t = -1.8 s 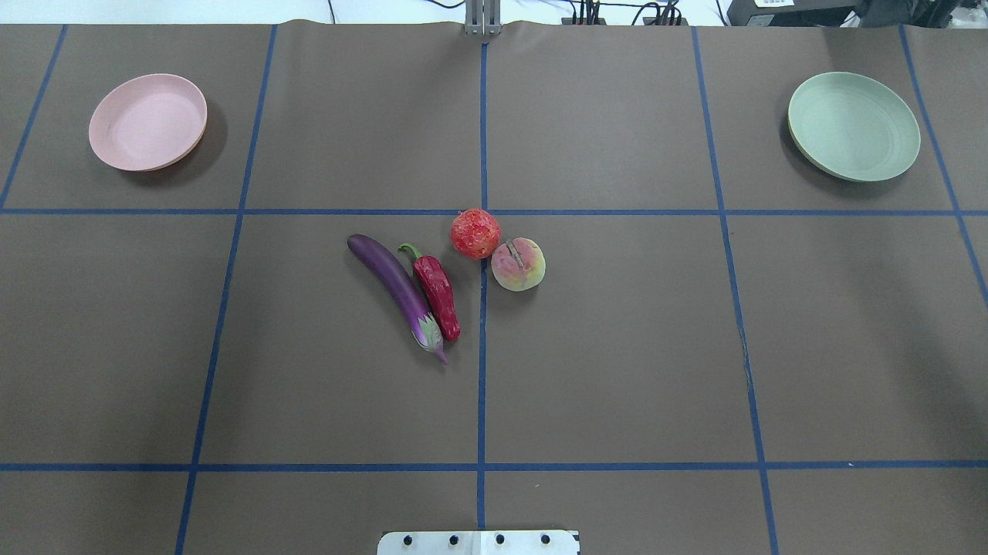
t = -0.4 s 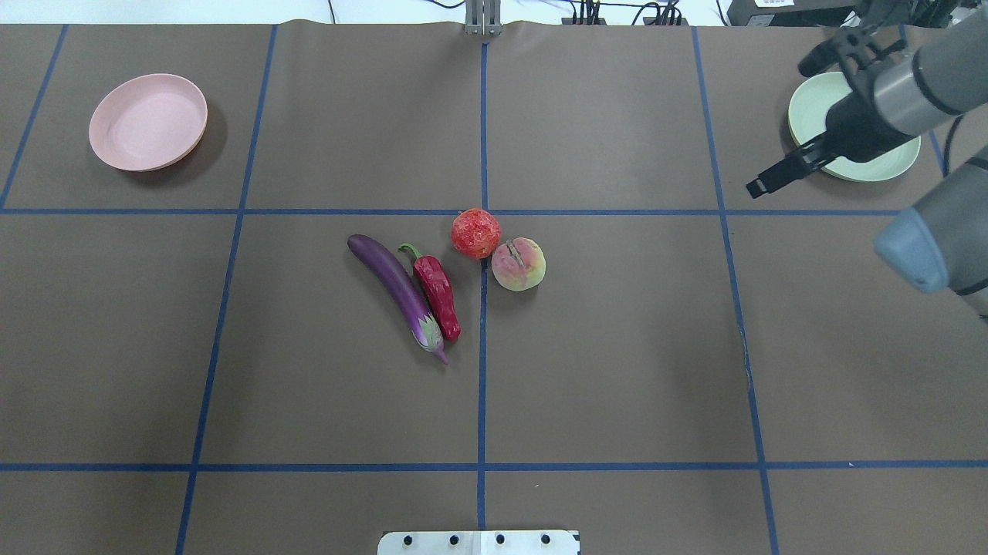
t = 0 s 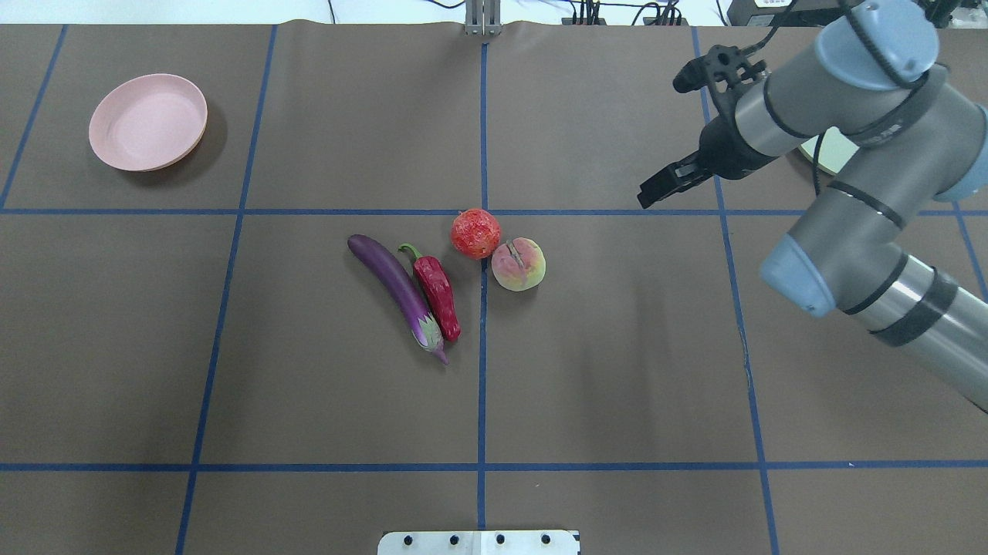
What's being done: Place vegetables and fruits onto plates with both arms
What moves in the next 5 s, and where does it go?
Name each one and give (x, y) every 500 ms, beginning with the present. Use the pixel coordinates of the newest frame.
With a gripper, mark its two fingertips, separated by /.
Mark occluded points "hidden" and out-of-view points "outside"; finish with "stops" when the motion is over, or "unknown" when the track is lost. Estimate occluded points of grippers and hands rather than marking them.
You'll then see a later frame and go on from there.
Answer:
peach: (519, 264) (519, 264) (519, 264) (519, 264) (521, 264) (584, 201) (710, 131) (836, 91) (830, 109) (817, 122) (815, 107)
robot's right gripper: (642, 201)/(689, 180) (533, 221)/(588, 201) (490, 251)/(545, 230) (492, 269)/(544, 246) (498, 277)/(544, 256) (538, 218)/(584, 200) (698, 119)/(739, 97) (823, 103)/(856, 81) (840, 116)/(874, 97) (787, 86)/(832, 69) (650, 94)/(702, 81)

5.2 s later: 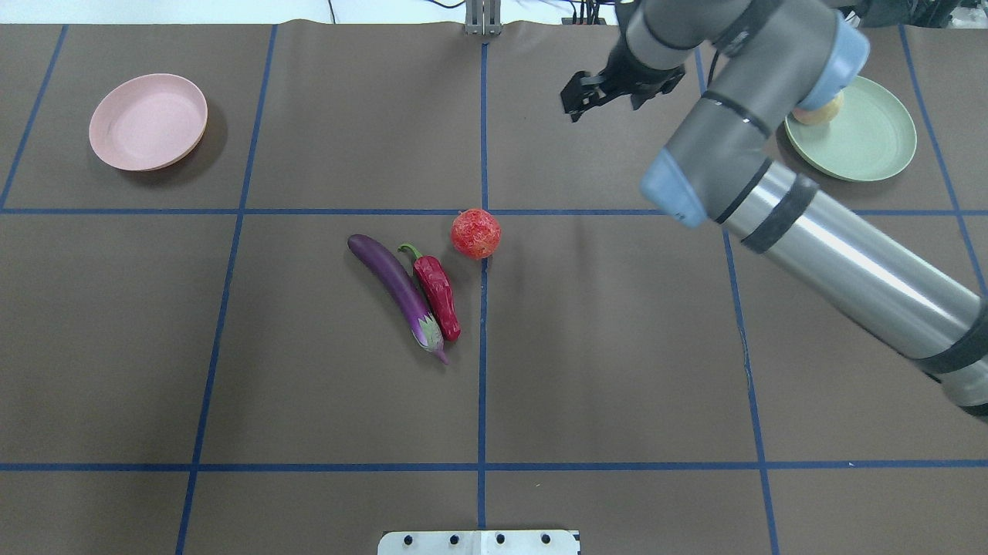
red pomegranate: (476, 233) (476, 233) (476, 233) (479, 228) (513, 187) (704, 91) (857, 72) (898, 98) (892, 127) (898, 137) (895, 117)
robot's right gripper: (579, 116)/(634, 105) (449, 200)/(507, 187) (441, 235)/(496, 220) (456, 246)/(500, 231) (493, 195)/(535, 181) (677, 105)/(715, 86) (844, 83)/(877, 65) (882, 98)/(921, 93) (875, 87)/(926, 84) (878, 85)/(929, 80) (933, 109)/(985, 108)

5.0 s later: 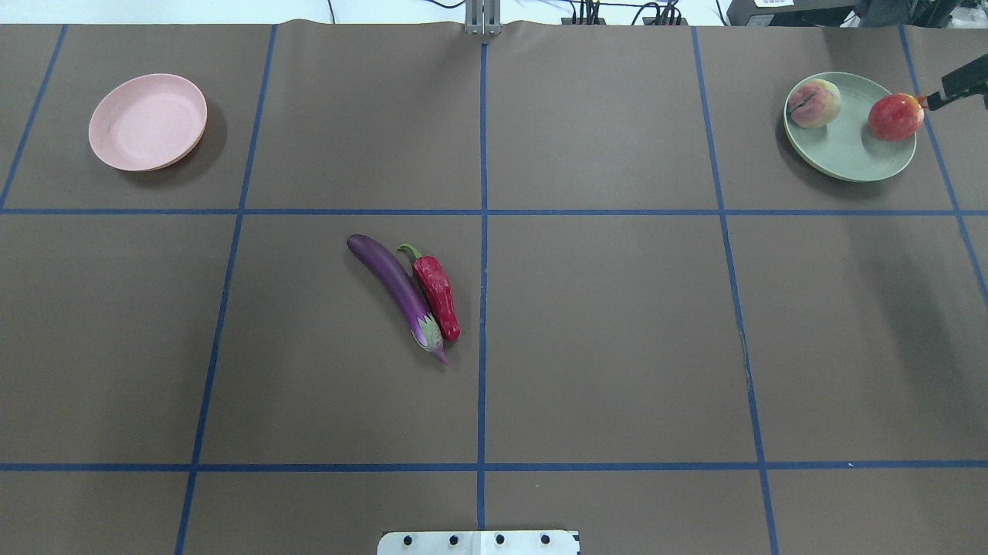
red pomegranate: (895, 117) (875, 94) stops
purple eggplant: (398, 293) (398, 293) (398, 293) (398, 293) (398, 293) (400, 294) (388, 286) (285, 207) (187, 141) (164, 130) (159, 128)
robot's left gripper: outside (14, 140)/(67, 145) (177, 197)/(234, 188) (301, 261)/(355, 235) (353, 279)/(397, 252) (367, 281)/(395, 263) (365, 265)/(386, 255) (292, 183)/(316, 180) (186, 107)/(209, 111) (149, 100)/(172, 107) (147, 75)/(200, 89)
robot's right gripper: (933, 109)/(985, 108) outside outside outside stops

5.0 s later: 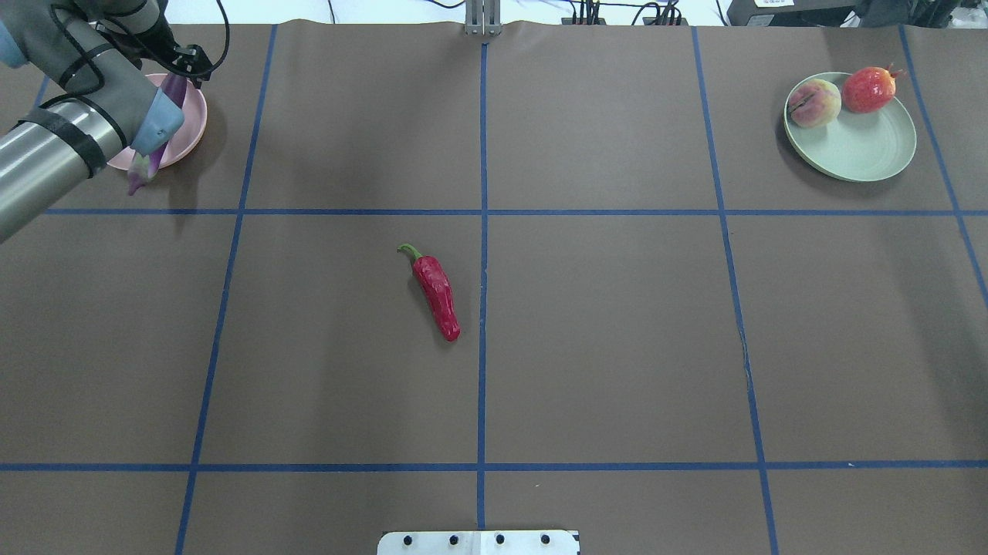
red chili pepper: (435, 291) (435, 291) (435, 291) (435, 291) (432, 288) (392, 246) (318, 175) hidden hidden (133, 112) (131, 111)
robot's left gripper: (147, 75)/(200, 89) (239, 93)/(294, 92) (354, 183)/(406, 168) (395, 265)/(447, 247) (418, 302)/(456, 289) (418, 289)/(437, 285) (316, 182)/(336, 183) (160, 85)/(179, 91) (107, 85)/(128, 92) (93, 79)/(143, 96) (28, 82)/(86, 95)

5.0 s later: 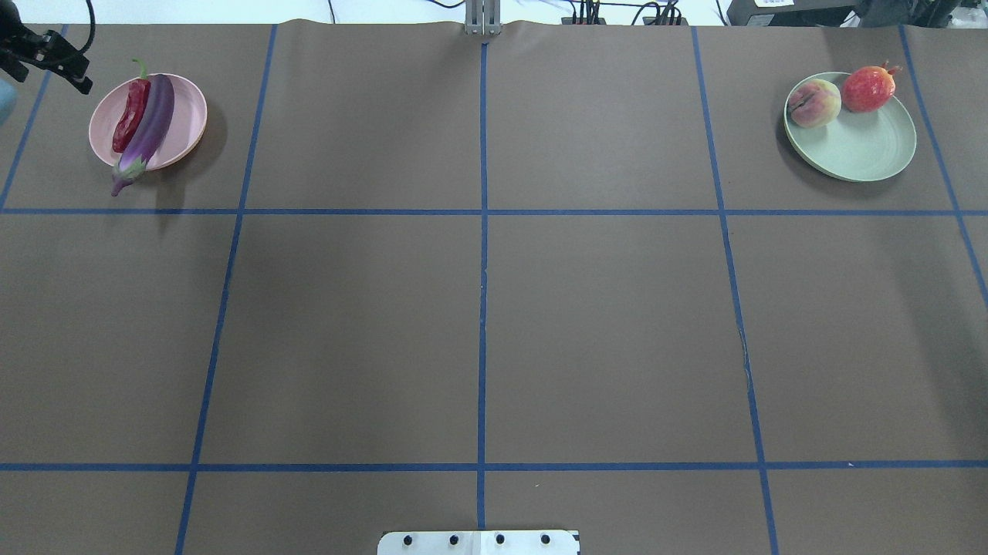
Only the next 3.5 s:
robot's left gripper: (28, 82)/(86, 95) outside outside outside outside outside stops

